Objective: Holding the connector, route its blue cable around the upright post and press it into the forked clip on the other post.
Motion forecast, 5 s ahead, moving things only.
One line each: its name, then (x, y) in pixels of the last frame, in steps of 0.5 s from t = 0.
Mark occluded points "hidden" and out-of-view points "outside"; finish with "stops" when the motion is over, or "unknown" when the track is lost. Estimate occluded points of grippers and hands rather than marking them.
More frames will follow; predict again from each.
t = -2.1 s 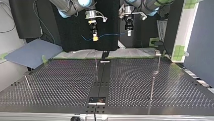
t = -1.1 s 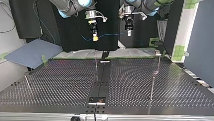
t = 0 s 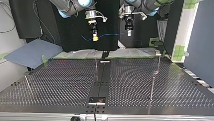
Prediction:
blue cable: (119, 34) (119, 34) (119, 34) (119, 34) (119, 34) (119, 34) (119, 33) (118, 33) (118, 35) (118, 40) (119, 46)
robot's left gripper: (129, 35) (129, 35) (129, 35) (129, 35) (129, 35) (128, 34) (128, 34) (128, 34) (128, 34) (129, 38) (131, 45)
robot's right gripper: (96, 38) (96, 38) (96, 38) (96, 38) (96, 38) (96, 38) (96, 38) (93, 39) (93, 37) (95, 44) (95, 51)

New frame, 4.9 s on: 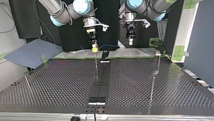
blue cable: (119, 45) (121, 49) (126, 56) (131, 62) (136, 69) (138, 76) (139, 82) (139, 84) (138, 85) (137, 84) (136, 82)
robot's left gripper: (131, 44) (137, 50) (146, 57) (163, 67) (174, 79) (177, 91) (176, 93) (172, 92) (162, 92) (160, 90) (158, 88)
robot's right gripper: (96, 49) (94, 57) (95, 60) (98, 64) (102, 68) (105, 75) (104, 80) (105, 79) (105, 79) (104, 77) (106, 69)

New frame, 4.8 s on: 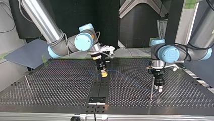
blue cable: (136, 83) (135, 80) (134, 74) (133, 72) (132, 70) (131, 69) (130, 68) (129, 66) (128, 64) (127, 63) (127, 61)
robot's left gripper: (159, 89) (157, 86) (157, 86) (156, 86) (157, 86) (157, 86) (157, 86) (156, 85) (156, 85) (157, 84) (158, 83)
robot's right gripper: (105, 72) (106, 65) (106, 56) (103, 47) (97, 41) (91, 37) (89, 37) (87, 37) (84, 37) (83, 43) (81, 43)

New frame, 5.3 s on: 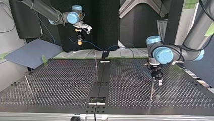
robot's left gripper: (158, 82) (159, 79) (165, 70) (168, 69) (168, 70) (168, 68) (169, 66) (164, 63) (165, 62) (164, 62) (160, 64)

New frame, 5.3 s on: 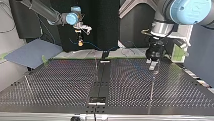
blue cable: (126, 58) (126, 58) (126, 58) (126, 58) (127, 59) (126, 62) (126, 66) (125, 68) stops
robot's left gripper: (151, 65) (144, 66) (145, 68) (145, 69) (143, 74) (142, 84) (148, 92) (146, 100) (142, 96) (137, 91) (128, 79)

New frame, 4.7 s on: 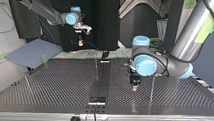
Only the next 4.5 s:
blue cable: (126, 68) (126, 68) (127, 67) (127, 65) (127, 63) (127, 61) (127, 59) (127, 58) (127, 56) (127, 56)
robot's left gripper: (135, 87) (124, 74) (123, 66) (124, 61) (121, 59) (118, 54) (114, 53) (112, 51) (109, 49) (108, 50)
robot's right gripper: (81, 43) (81, 43) (81, 43) (81, 43) (82, 43) (82, 43) (83, 43) (85, 43) (87, 44) (87, 44)

